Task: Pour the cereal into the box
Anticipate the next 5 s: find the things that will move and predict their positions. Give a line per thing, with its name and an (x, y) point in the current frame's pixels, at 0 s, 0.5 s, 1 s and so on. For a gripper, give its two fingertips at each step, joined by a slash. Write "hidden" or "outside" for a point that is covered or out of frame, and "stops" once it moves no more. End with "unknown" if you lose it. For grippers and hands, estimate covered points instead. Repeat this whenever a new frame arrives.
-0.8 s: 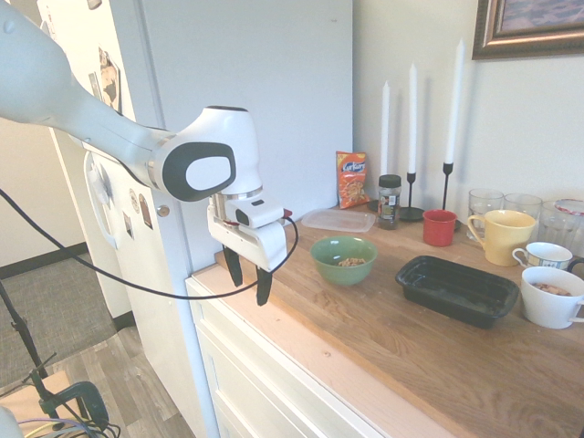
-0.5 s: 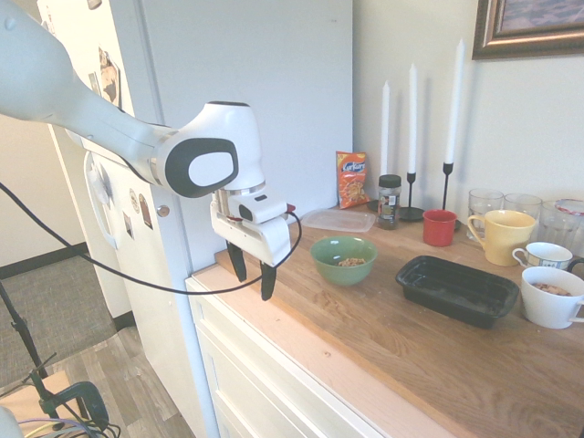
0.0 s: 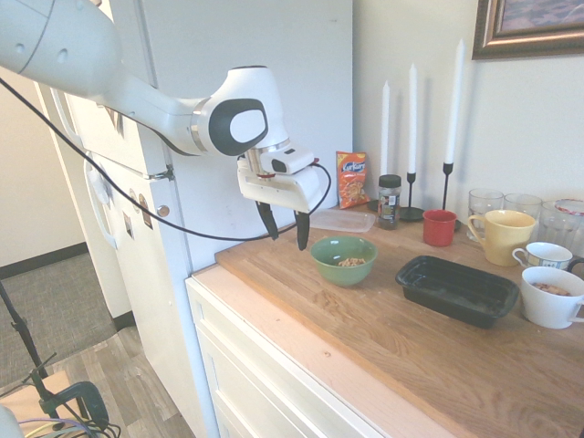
green bowl: (343, 260) (343, 260) (343, 260) (343, 260) (343, 260) (346, 261) (353, 256) (362, 242) (371, 228) (388, 230) (407, 235)
ring-shaped cereal: (349, 266) (349, 266) (349, 266) (349, 266) (349, 266) (351, 266) (356, 262) (362, 250) (367, 238) (387, 240) (409, 246)
gripper: (303, 247)/(277, 238) (326, 227)/(301, 226) (341, 244)/(318, 246) (346, 258)/(323, 261) (343, 260)/(326, 263) (338, 265)/(330, 267) (337, 267)/(333, 268) (333, 239)/(330, 239) (349, 225)/(345, 224) (387, 221)/(382, 219) (395, 222)/(390, 218)

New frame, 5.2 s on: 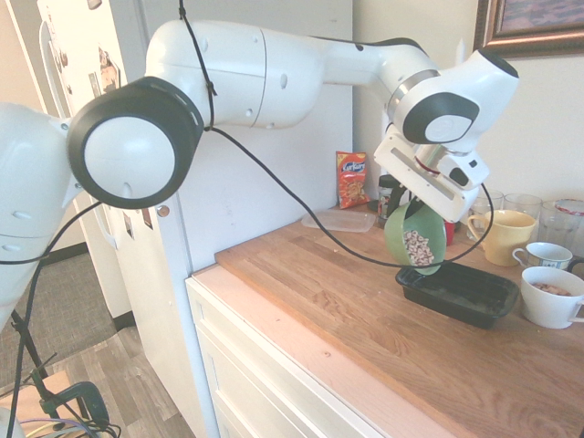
green bowl: (415, 237) (417, 236) (420, 234) (421, 232) (421, 229) (419, 223) (405, 218) (378, 215) (351, 226) (339, 244) (336, 251)
ring-shaped cereal: (418, 248) (427, 262) (436, 276) (443, 286) (448, 293) stops
gripper: (396, 221)/(391, 217) (402, 217)/(398, 212) (403, 212)/(400, 207) (408, 210)/(405, 205) (409, 208)/(406, 202) (409, 203)/(405, 198) (388, 198)/(383, 195) (360, 204)/(355, 204) (332, 231)/(328, 232) (327, 251)/(324, 253) (324, 258)/(321, 260)

